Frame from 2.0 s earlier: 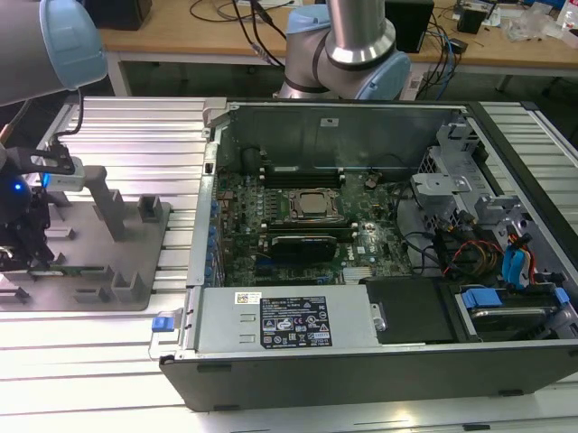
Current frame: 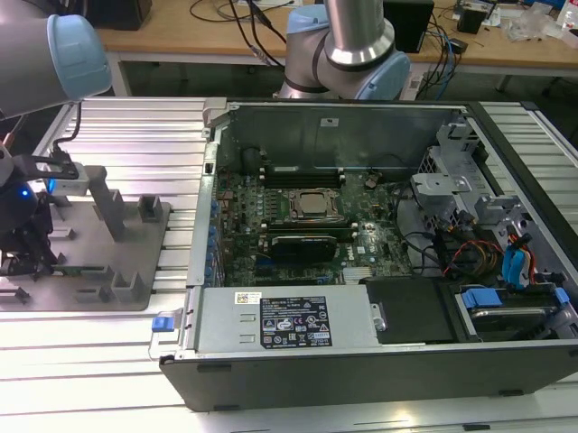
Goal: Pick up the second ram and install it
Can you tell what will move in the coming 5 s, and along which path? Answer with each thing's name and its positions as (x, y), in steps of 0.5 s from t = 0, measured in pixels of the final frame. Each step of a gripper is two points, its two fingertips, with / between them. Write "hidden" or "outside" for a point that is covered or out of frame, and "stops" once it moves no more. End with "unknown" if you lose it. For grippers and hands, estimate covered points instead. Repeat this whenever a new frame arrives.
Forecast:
green RAM stick: (55, 272) (55, 271) (54, 270) (53, 269) (53, 269) (52, 267) (49, 263) (47, 260) (44, 256) (40, 250) (35, 244)
gripper: (45, 279)/(43, 286) (44, 280)/(42, 285) (43, 282)/(43, 282) (43, 282)/(43, 282) (42, 281)/(42, 281) (42, 281)/(42, 281) (41, 279)/(41, 279) (36, 273)/(36, 273) (33, 269)/(33, 269) (27, 262)/(27, 262) (22, 255)/(22, 255)

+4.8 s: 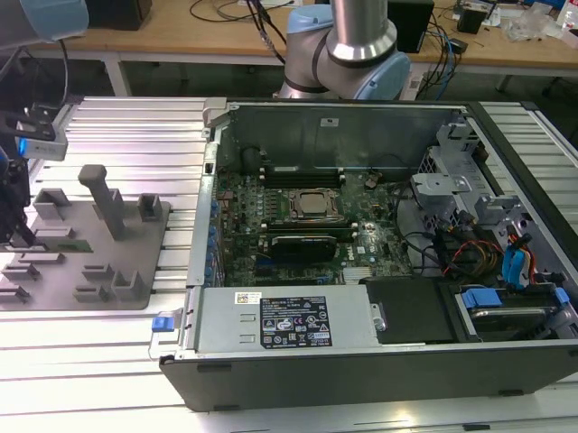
green RAM stick: (37, 245) (33, 241) (28, 235) (23, 231) (19, 225) (14, 218) (9, 212) (5, 205) (2, 199) (0, 193) (0, 186)
gripper: (23, 257)/(23, 257) (20, 252)/(20, 252) (16, 247)/(16, 247) (11, 241)/(11, 241) (8, 236)/(8, 236) (3, 230)/(3, 230) outside outside outside outside outside

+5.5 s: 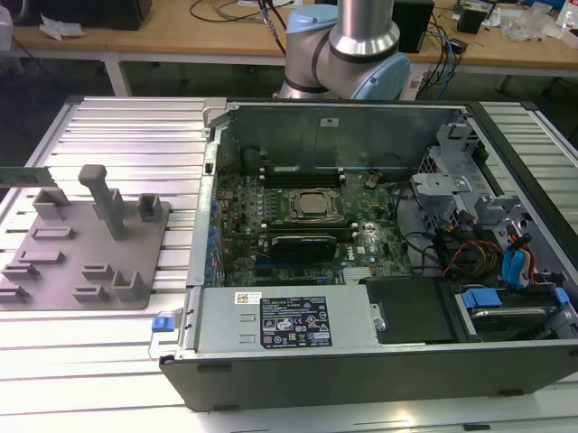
green RAM stick: (0, 177) (0, 168) (0, 159) (0, 151) (0, 140) (0, 126) (0, 114) (0, 104) (0, 100) stops

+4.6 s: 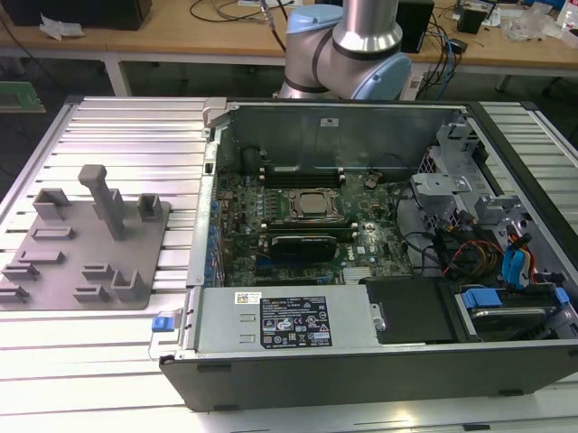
green RAM stick: (0, 97) (0, 97) (14, 98) (37, 98) (53, 98) (69, 99) (82, 99) (98, 99) (113, 99) (126, 99) (144, 100)
gripper: outside outside (8, 111)/(8, 111) (30, 112)/(30, 112) (43, 112)/(43, 112) (59, 112)/(59, 112) (75, 112)/(75, 112) (91, 112)/(91, 112) (105, 112)/(105, 112) (115, 112)/(115, 112) (134, 113)/(134, 113)

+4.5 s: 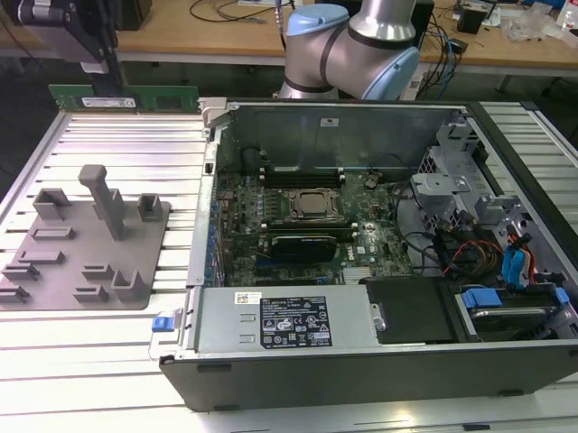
green RAM stick: (126, 99) (144, 100) (162, 101) (180, 102) (199, 104) (220, 107) (245, 112) (265, 121) (280, 127) (296, 131) (312, 136)
gripper: (115, 112)/(115, 112) (134, 113)/(134, 113) (157, 114)/(157, 114) (173, 116)/(173, 116) (193, 117)/(193, 117) (208, 118)/(208, 118) (233, 125)/(233, 125) (253, 133)/(253, 133) (269, 140)/(269, 140) (284, 143)/(284, 143) (301, 147)/(301, 147)

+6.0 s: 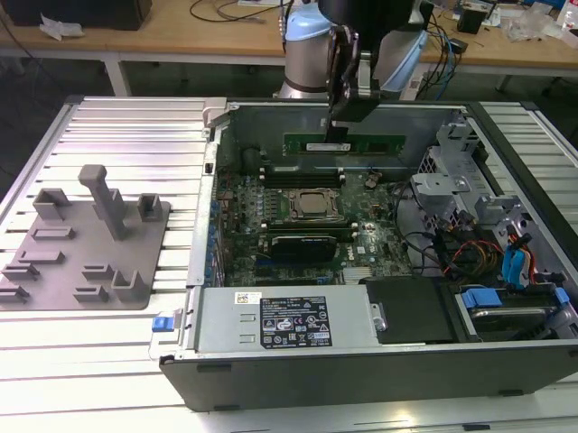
green RAM stick: (344, 144) (342, 151) (339, 157) (337, 163) (334, 170) (331, 172) (327, 174) (324, 176) (323, 178) (321, 179) (320, 181)
gripper: (328, 153)/(328, 153) (333, 159)/(333, 159) (330, 166)/(330, 166) (326, 174)/(326, 174) (321, 178)/(321, 178) (319, 182)/(319, 182) (316, 184)/(316, 184) (311, 183)/(311, 183) (307, 188)/(307, 188) stops

